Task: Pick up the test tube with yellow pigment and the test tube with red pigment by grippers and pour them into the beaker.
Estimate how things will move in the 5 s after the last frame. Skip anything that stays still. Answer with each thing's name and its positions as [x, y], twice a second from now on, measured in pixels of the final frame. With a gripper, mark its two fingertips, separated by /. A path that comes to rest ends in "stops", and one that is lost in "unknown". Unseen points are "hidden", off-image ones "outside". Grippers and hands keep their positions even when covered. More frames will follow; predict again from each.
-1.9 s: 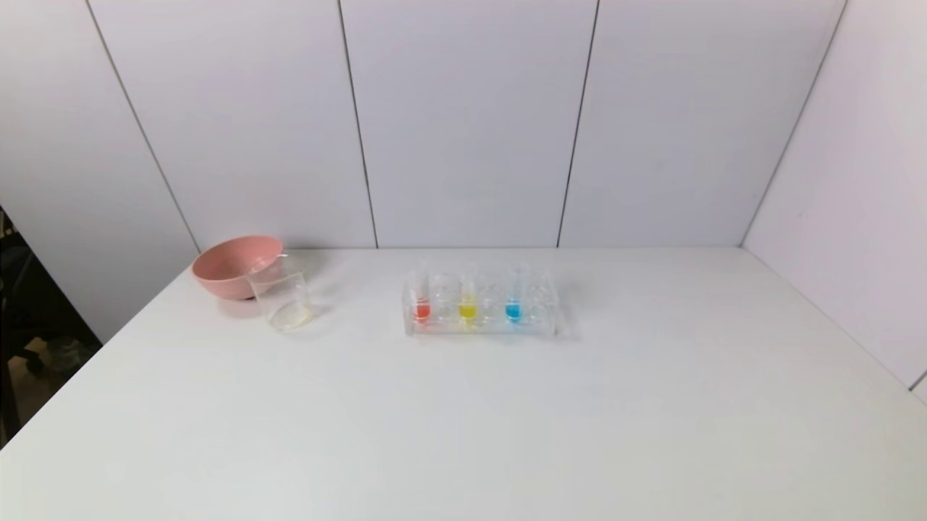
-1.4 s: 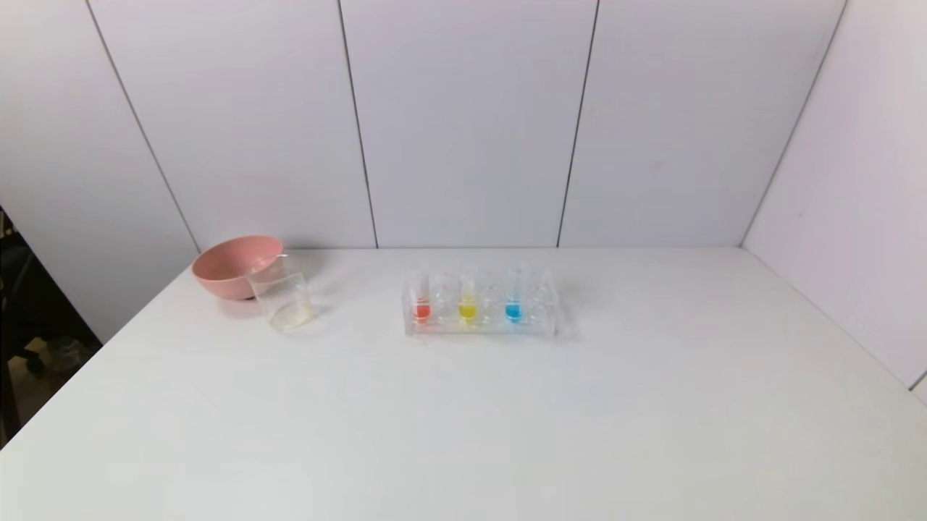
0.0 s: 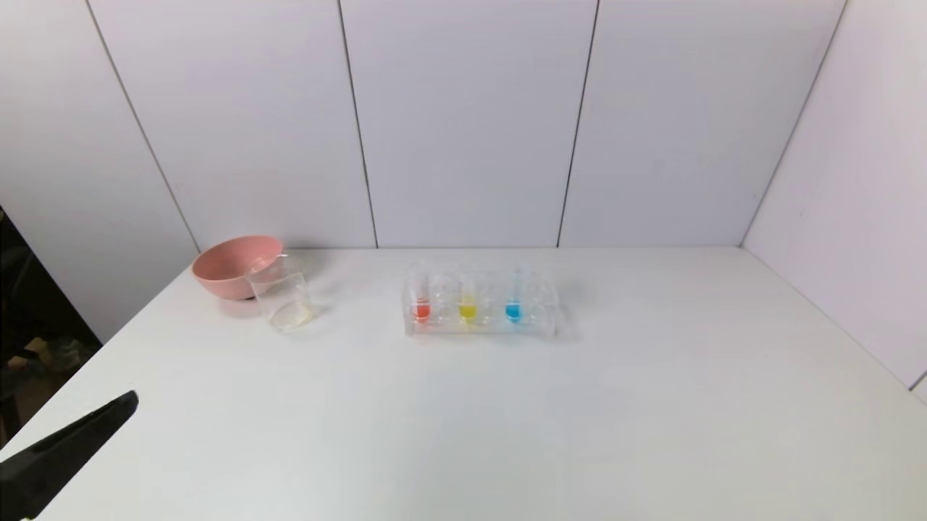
robot's left gripper: [19, 378]/[111, 401] [239, 323]/[299, 355] [359, 303]/[428, 318] [374, 289]/[440, 295] [383, 283]/[446, 289] [400, 285]/[431, 288] [416, 276]/[417, 276] [413, 242]/[415, 242] [409, 270]/[411, 271] [399, 289]/[434, 293] [391, 293]/[455, 299]

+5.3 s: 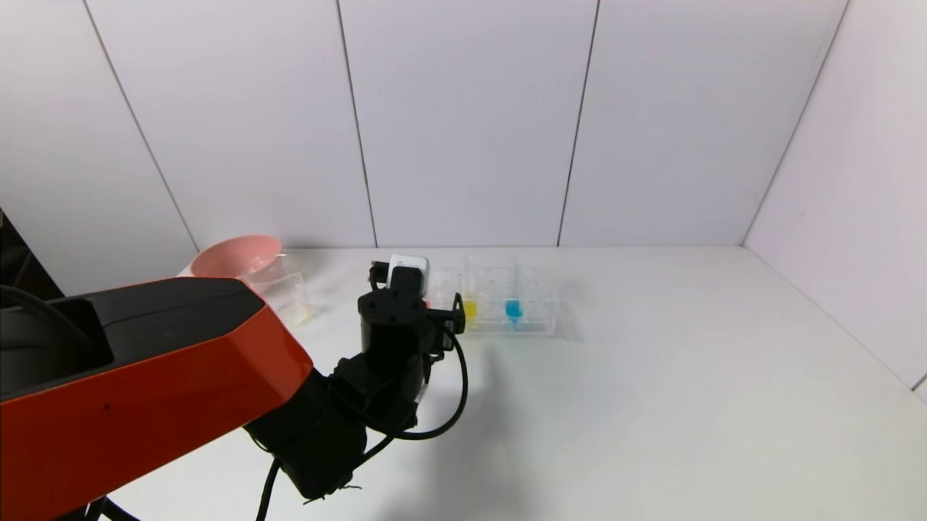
test tube with red pigment: [423, 292] hidden hidden hidden hidden hidden hidden [388, 249] [281, 264] [218, 282] [215, 274]
robot's left gripper: [391, 290]/[453, 296] [392, 276]/[453, 280] [402, 275]/[444, 277] [418, 274]/[431, 274] [418, 271]/[431, 271] [417, 239]/[432, 241] [415, 229]/[430, 230] [385, 222]/[401, 224] [266, 239]/[281, 242] [197, 258]/[209, 263] [211, 246]/[221, 253]

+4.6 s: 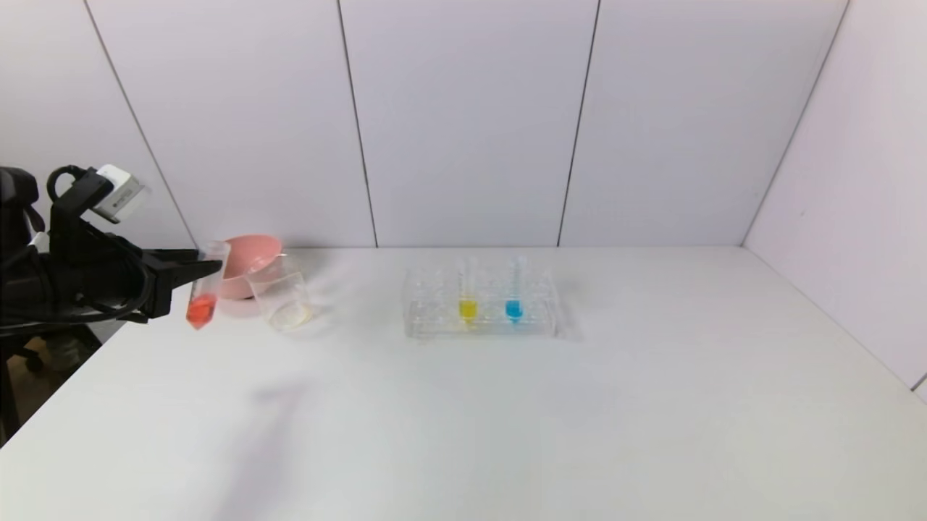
test tube with red pigment: [207, 285] [216, 272] [216, 275] [211, 270] [208, 266] [218, 263] [224, 260] [221, 260] [219, 259] [214, 246] [207, 225]
robot's left gripper: [198, 257]/[210, 263] [215, 246]/[224, 252] [220, 250]/[228, 258] [214, 237]/[221, 246] [225, 242]/[230, 253] [238, 242]/[242, 253] [236, 243]/[240, 255] [235, 247]/[238, 259] [235, 248]/[238, 261] [228, 232]/[233, 243] [211, 192]/[226, 197]

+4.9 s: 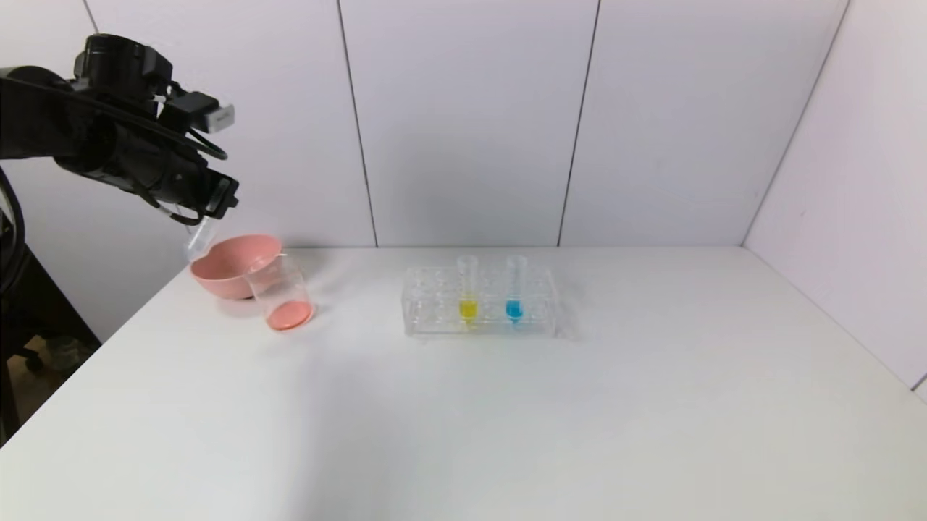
test tube with red pigment: [209, 224] [195, 227] [208, 238] [222, 250] [229, 260] hidden hidden [246, 271] stops
robot's left gripper: [213, 193]/[227, 198] [179, 193]/[196, 195] [179, 184]/[195, 183] [199, 207]/[216, 205] [179, 210]/[235, 202] [175, 214]/[243, 210] [252, 270]/[312, 288] [363, 301]/[436, 326] [416, 278]/[489, 286] [435, 270]/[500, 276] [433, 264]/[494, 267]

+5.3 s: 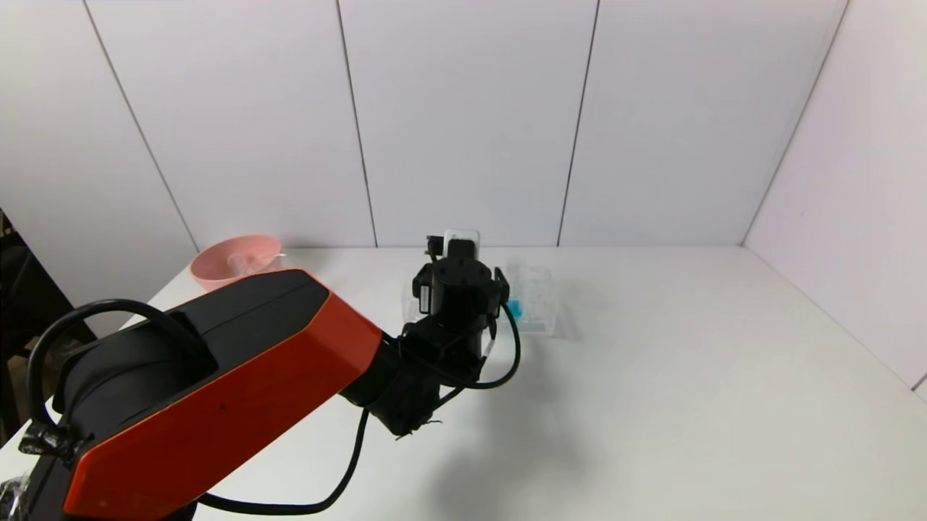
test tube with yellow pigment: hidden hidden hidden hidden hidden hidden hidden [378, 256] [246, 270] [214, 272] [212, 263]
robot's left gripper: [434, 267]/[494, 270] [435, 264]/[495, 267] [438, 263]/[491, 265] [454, 260]/[468, 260] [454, 259]/[468, 259] [462, 224]/[477, 225] [455, 207]/[470, 208] [379, 221]/[396, 225] [245, 229]/[260, 233] [226, 238]/[238, 246] [230, 233]/[240, 241]

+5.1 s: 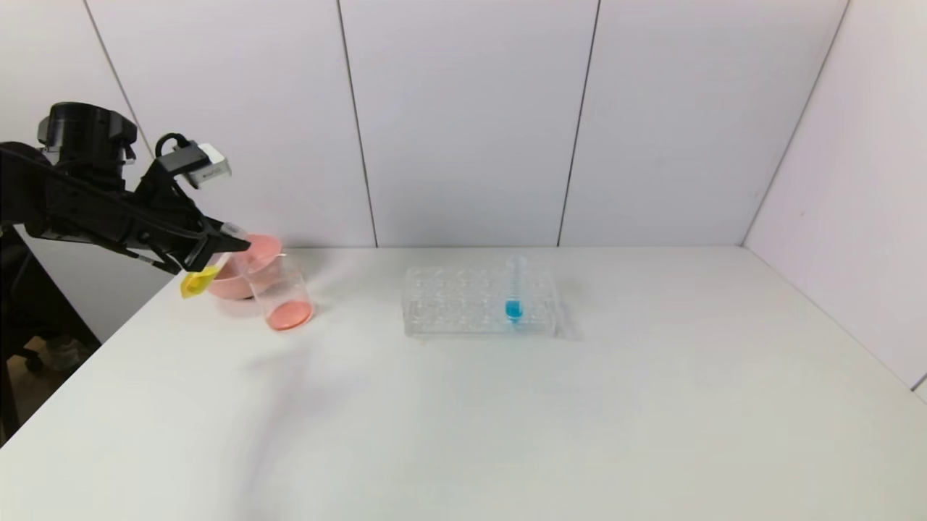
test tube with yellow pigment: [211, 262] [208, 265] [210, 266] [211, 264] [211, 265] [210, 269] [211, 267] [211, 265] [202, 238] [196, 211] [211, 211]
robot's left gripper: [231, 233]/[240, 241] [229, 242]/[237, 251] [233, 243]/[239, 253] [237, 242]/[243, 253] [232, 242]/[238, 254] [235, 251]/[239, 264] [230, 257]/[233, 270] [236, 255]/[240, 269] [219, 231]/[230, 241] [189, 177]/[206, 178] [196, 169]/[212, 168]

